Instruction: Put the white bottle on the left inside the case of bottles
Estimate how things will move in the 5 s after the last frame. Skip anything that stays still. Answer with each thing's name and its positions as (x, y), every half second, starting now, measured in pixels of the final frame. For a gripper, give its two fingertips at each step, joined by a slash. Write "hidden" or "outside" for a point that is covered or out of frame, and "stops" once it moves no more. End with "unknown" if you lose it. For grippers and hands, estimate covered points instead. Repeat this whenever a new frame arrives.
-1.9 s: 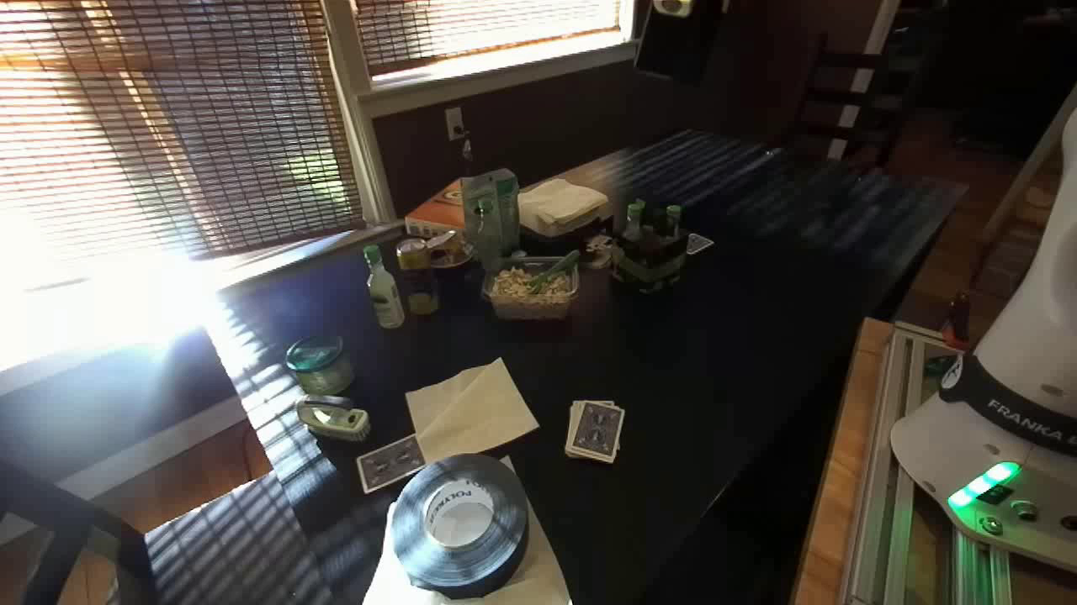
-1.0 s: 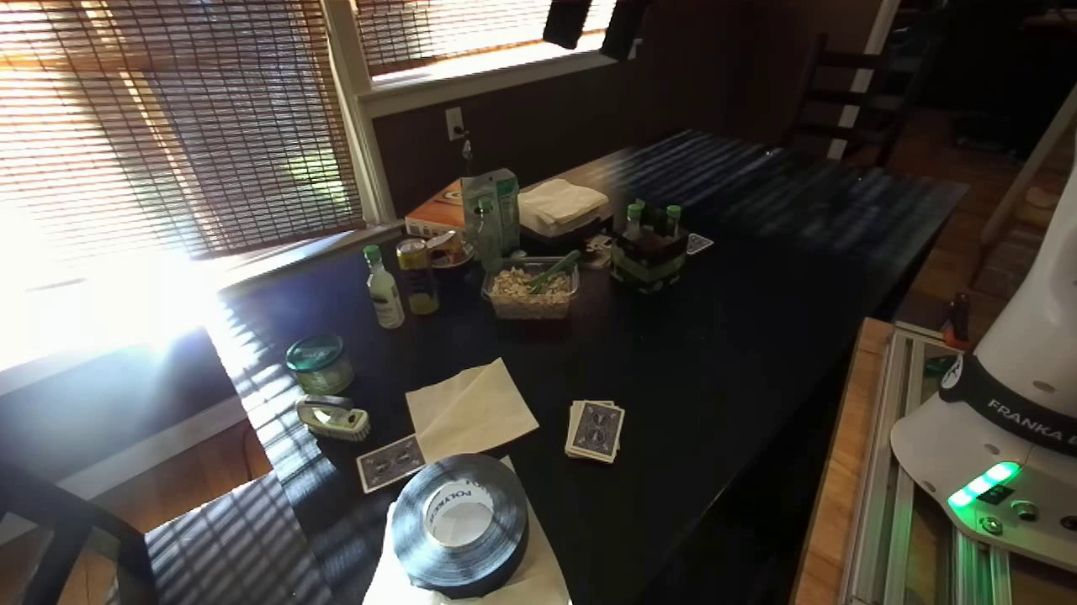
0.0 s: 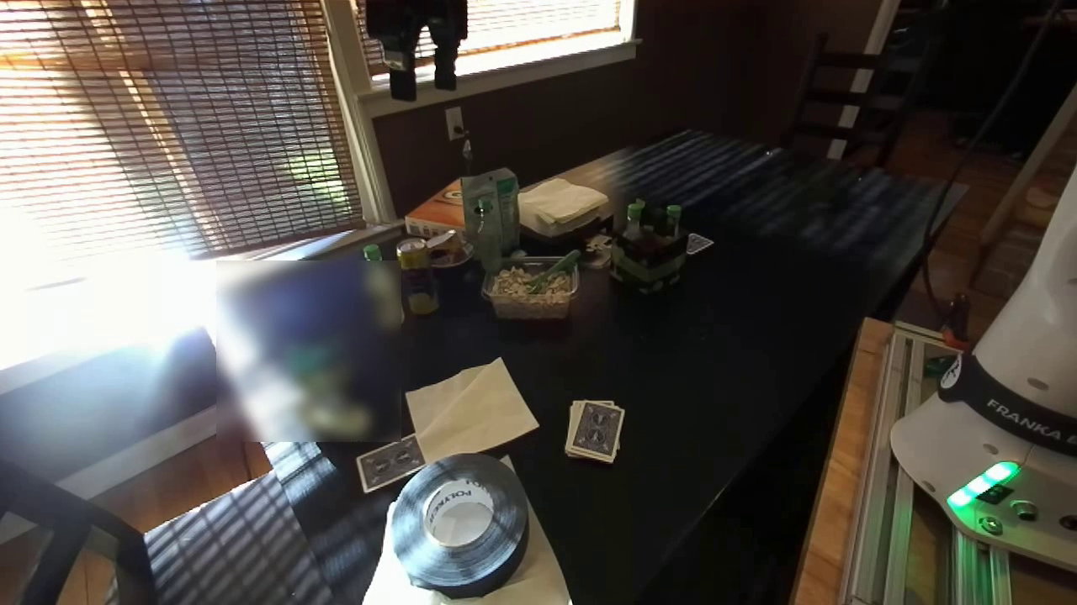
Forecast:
gripper: (446, 88)/(408, 99) (442, 89)/(401, 101) (430, 127)/(400, 148) (406, 152)/(376, 174) (399, 165)/(360, 184) (393, 212)/(349, 229) (392, 232)/(348, 251) (395, 246)/(355, 264) (390, 250)/(353, 266) (386, 255)/(359, 267) (383, 257)/(366, 265)

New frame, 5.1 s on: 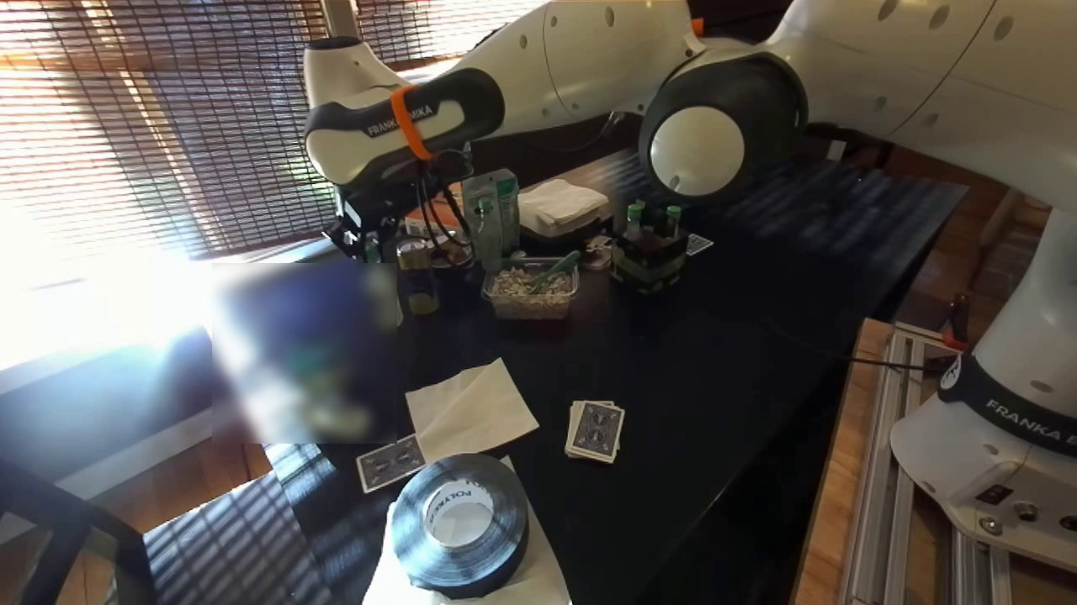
white bottle with green cap: (384, 291) (371, 281) (345, 245) (329, 211) (331, 211) (345, 190) (366, 180) (387, 175) (393, 172) (427, 139) (441, 135)
gripper: (382, 258)/(368, 265) (377, 255)/(364, 261) (345, 210)/(330, 215) (330, 165)/(313, 168) (331, 169)/(313, 172) (350, 153)/(332, 155) (378, 140)/(360, 141) (395, 139)/(377, 139) (396, 140)/(378, 141) (435, 101)/(421, 102) (468, 87)/(454, 86)

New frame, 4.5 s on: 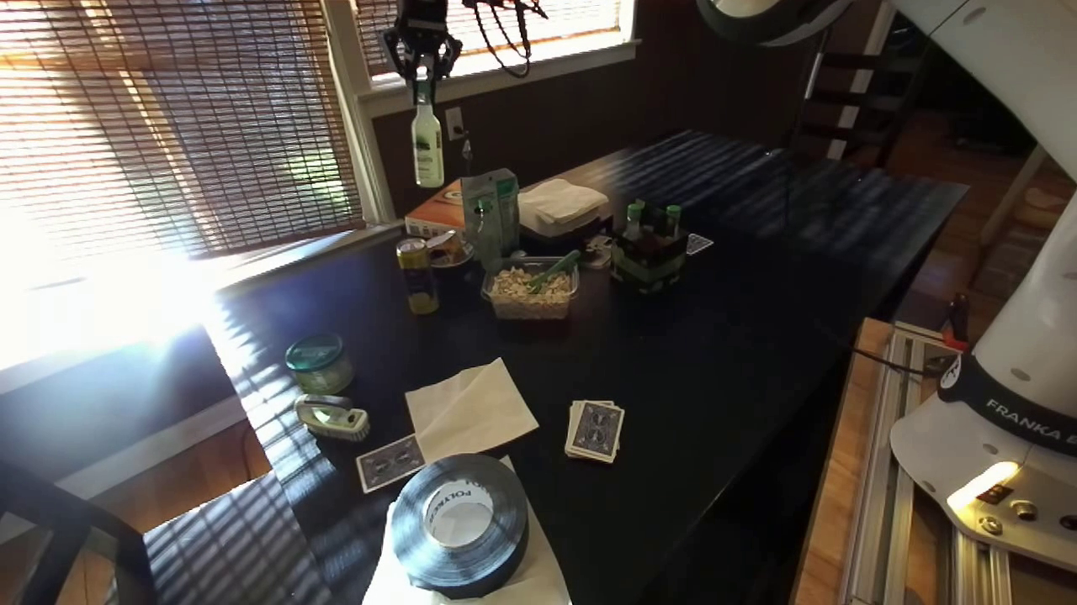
white bottle with green cap: (426, 140) (440, 135) (454, 131) (466, 128) (475, 130) (487, 136) (500, 158) (517, 183) (518, 187) (550, 168) (598, 149)
gripper: (432, 103)/(417, 104) (467, 87)/(453, 86) (470, 90)/(455, 90) (475, 93)/(461, 93) (485, 88)/(471, 88) (494, 106)/(481, 107) (507, 129)/(494, 129) (527, 154)/(515, 153) (529, 156)/(516, 156) (558, 141)/(546, 142) (609, 113)/(595, 114)

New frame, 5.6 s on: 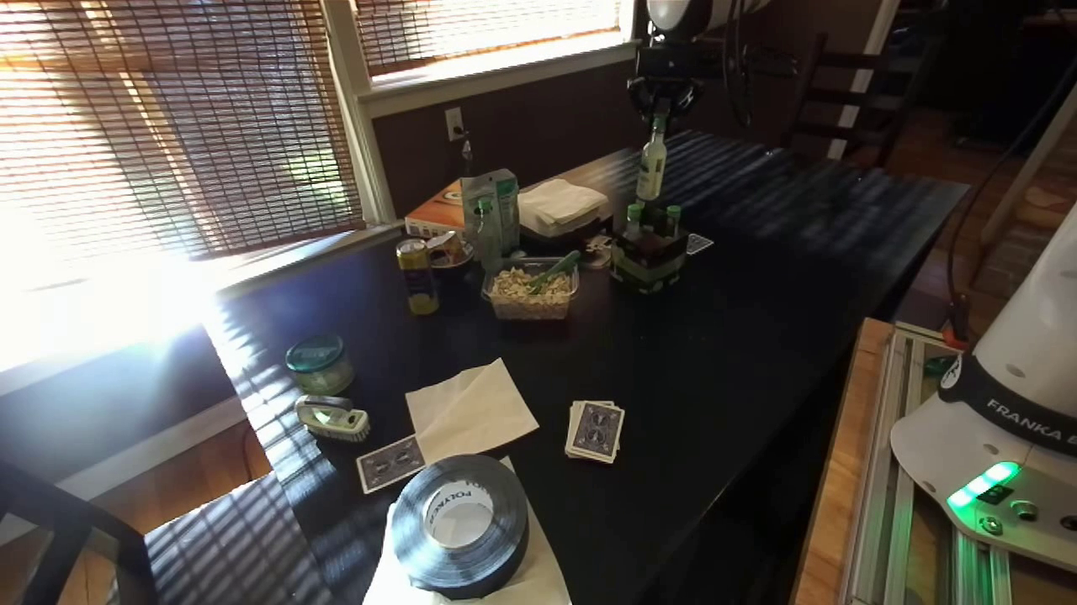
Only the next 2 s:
white bottle with green cap: (651, 163) (659, 177) (648, 187) (646, 202) (643, 218)
gripper: (665, 130)/(651, 130) (671, 146)/(657, 146) (659, 156)/(645, 156) (661, 170)/(647, 169) (654, 195)/(641, 194)

